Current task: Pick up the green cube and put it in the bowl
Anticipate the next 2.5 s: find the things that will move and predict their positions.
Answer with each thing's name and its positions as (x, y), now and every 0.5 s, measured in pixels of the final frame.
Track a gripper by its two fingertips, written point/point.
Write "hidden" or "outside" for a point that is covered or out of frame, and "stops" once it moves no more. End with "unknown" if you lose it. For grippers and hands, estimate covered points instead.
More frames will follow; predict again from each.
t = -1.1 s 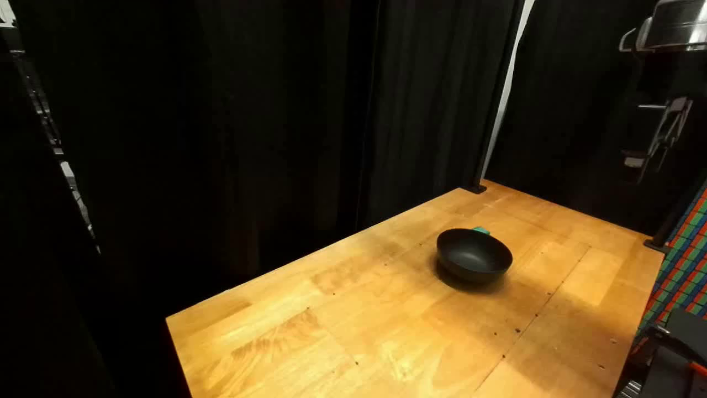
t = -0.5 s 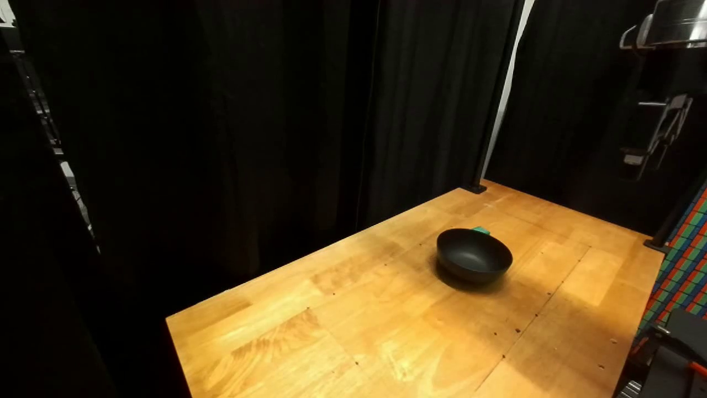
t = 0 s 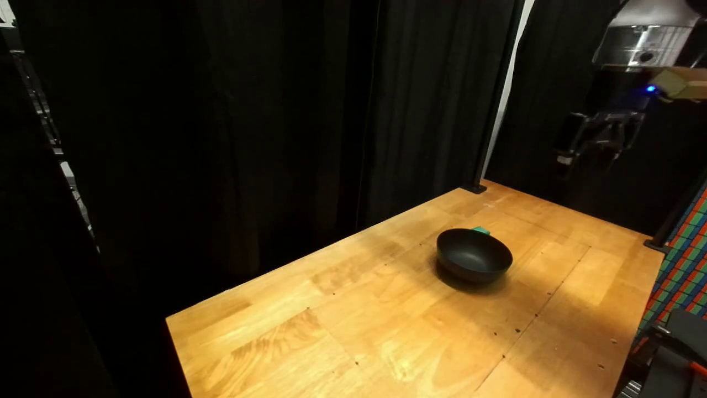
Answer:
robot gripper: (560, 179)/(604, 177) (496, 193)/(537, 196) (480, 214)/(517, 219) (465, 225)/(498, 233) (464, 230)/(488, 236) (470, 230)/(486, 234)

